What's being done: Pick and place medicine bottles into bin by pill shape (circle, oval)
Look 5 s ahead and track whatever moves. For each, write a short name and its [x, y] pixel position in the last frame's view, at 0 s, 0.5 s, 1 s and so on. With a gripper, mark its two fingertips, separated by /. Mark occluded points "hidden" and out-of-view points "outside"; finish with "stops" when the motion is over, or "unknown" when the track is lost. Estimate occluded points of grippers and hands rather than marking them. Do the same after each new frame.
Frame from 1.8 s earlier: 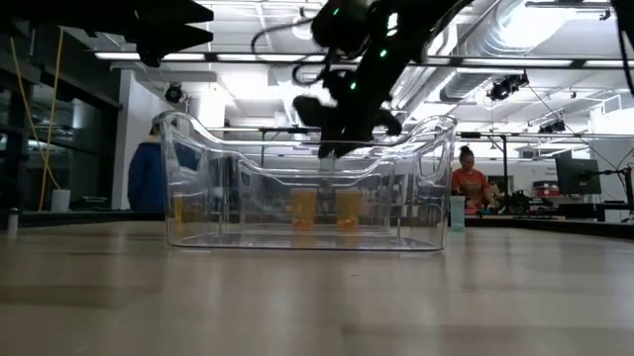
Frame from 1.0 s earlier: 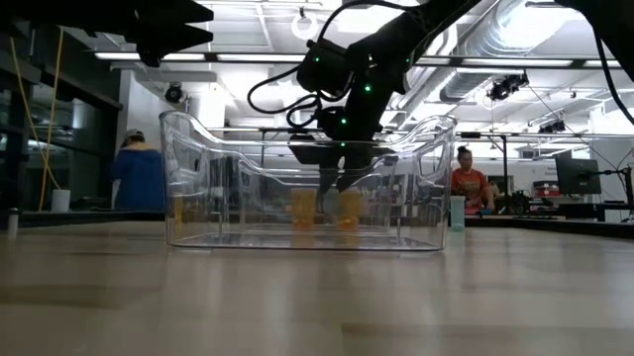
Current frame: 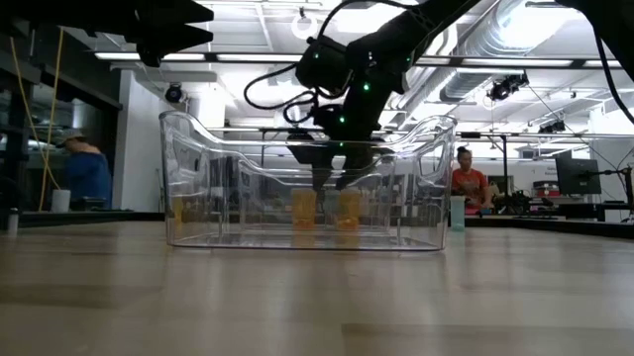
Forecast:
teal medicine bottle: [457, 213] [457, 213] [457, 213] [457, 213] [457, 213] [457, 213] [457, 213] [457, 213] [455, 209] [449, 190] [409, 118]
robot's right gripper: [316, 187]/[336, 185] [349, 127]/[364, 119] [438, 140]/[454, 131] [423, 75]/[429, 87] [421, 76]/[427, 87] [440, 117]/[455, 124] [445, 167]/[465, 169] [442, 194]/[464, 193] [444, 204]/[465, 203] [449, 202]/[459, 201] [399, 94]/[404, 98]

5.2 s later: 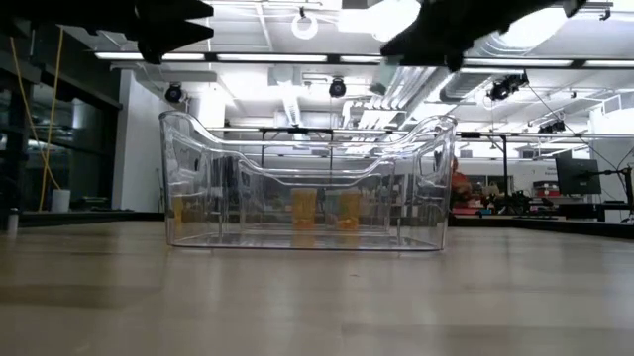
teal medicine bottle: [383, 75] [361, 69] [344, 50] [314, 72] [284, 125] [285, 182] [284, 190] [282, 201] stops
robot's right gripper: [381, 54]/[383, 60] [356, 48]/[357, 53] [352, 32]/[352, 40] [284, 80]/[283, 84] [281, 94]/[272, 98] [280, 161]/[271, 163] [282, 167]/[269, 168] [288, 163]/[271, 163] [334, 110]/[321, 115] [373, 9]/[369, 17] [380, 7]/[379, 18]

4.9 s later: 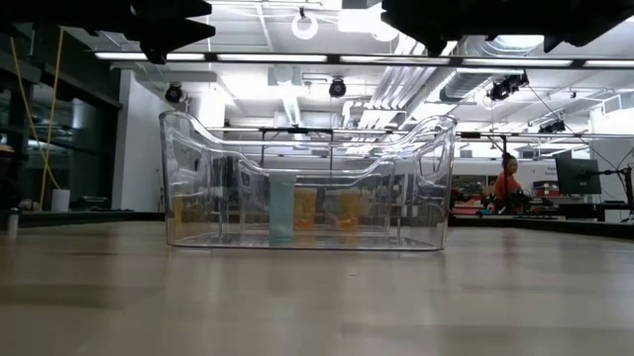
orange medicine bottle: [177, 210] [177, 210] [177, 210] [177, 210] [177, 210] [177, 210] [177, 210] [177, 210] [182, 192] [204, 104] [211, 42]
robot's left gripper: [215, 30]/[213, 13] [214, 30]/[214, 14] [182, 96]/[200, 93] [160, 167]/[182, 167] [157, 186]/[179, 188] [159, 188]/[182, 189] [160, 189]/[182, 192] [165, 191]/[177, 192] [167, 189]/[176, 190] [199, 112]/[206, 109] [205, 6]/outside
robot's right gripper: [380, 7]/[379, 18] [380, 6]/[379, 18] [379, 17]/[380, 29] [379, 20]/[381, 31] stops

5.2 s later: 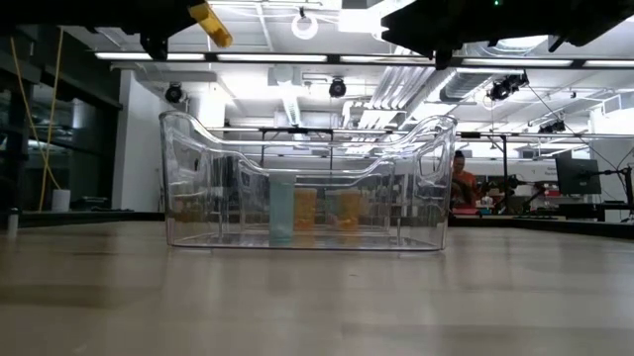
orange medicine bottle: [210, 24] [249, 46] [288, 76] [330, 133] [355, 173] [361, 194] [367, 212] [376, 226] stops
robot's left gripper: [208, 12]/[206, 3] [227, 16]/[224, 6] [301, 63]/[300, 56] [346, 108]/[343, 104] [372, 152]/[370, 150] [369, 160]/[367, 160] [369, 157]/[365, 156] [304, 54]/[301, 43] [217, 12]/outside [211, 10]/outside [211, 10]/outside
robot's right gripper: [379, 25]/[380, 36] [379, 25]/[380, 36] [379, 25]/[380, 36] [379, 25]/[380, 36] [379, 25]/[380, 36] [379, 25]/[380, 36] [379, 25]/[380, 36] [379, 27]/[380, 38] [379, 27]/[381, 38] [379, 28]/[380, 38] outside/[387, 2]

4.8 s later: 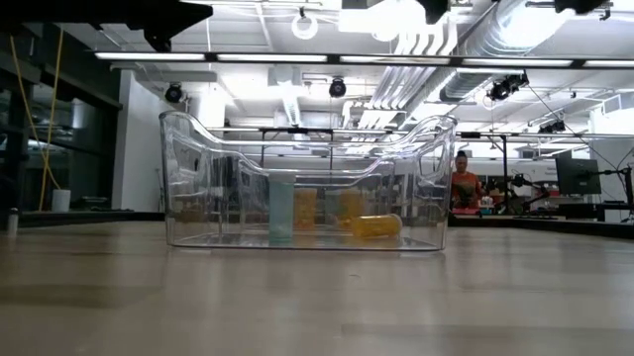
teal medicine bottle: hidden hidden hidden hidden hidden hidden hidden [397, 21] [378, 35] [354, 54] [330, 72]
robot's left gripper: [211, 10]/outside [211, 11]/outside [211, 15]/outside [211, 15]/outside [211, 15]/outside [211, 15]/outside [211, 15]/outside [211, 14]/outside [211, 12]/outside [228, 21]/[225, 6] [233, 24]/[231, 11]
robot's right gripper: outside [497, 27]/[492, 63] outside outside outside outside outside outside [337, 50]/[336, 54] [335, 45]/[334, 51] [340, 75]/[344, 79]

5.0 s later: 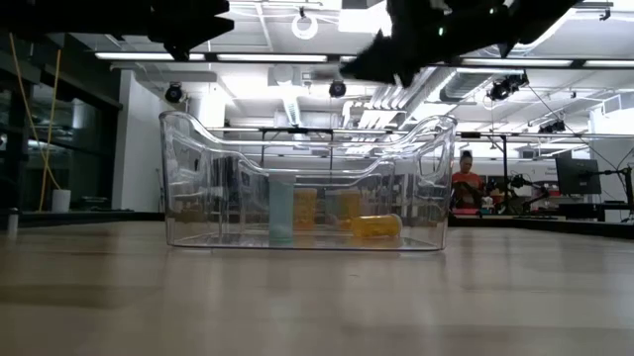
teal medicine bottle: [330, 72] [331, 133] [326, 167] [321, 195] [321, 210] stops
robot's left gripper: [233, 24]/[231, 11] [233, 26]/[232, 14] [233, 27]/[232, 14] [233, 27]/[232, 14] [233, 28]/[232, 15] [233, 30]/[232, 16] [233, 30]/[232, 16] [232, 30]/[232, 16] [232, 14]/outside outside [166, 20]/outside
robot's right gripper: [340, 75]/[344, 79] [344, 147]/[350, 148] [329, 165]/[335, 164] [324, 162]/[332, 163] [324, 146]/[336, 144] [369, 59]/[372, 68] [379, 46]/[381, 56] stops

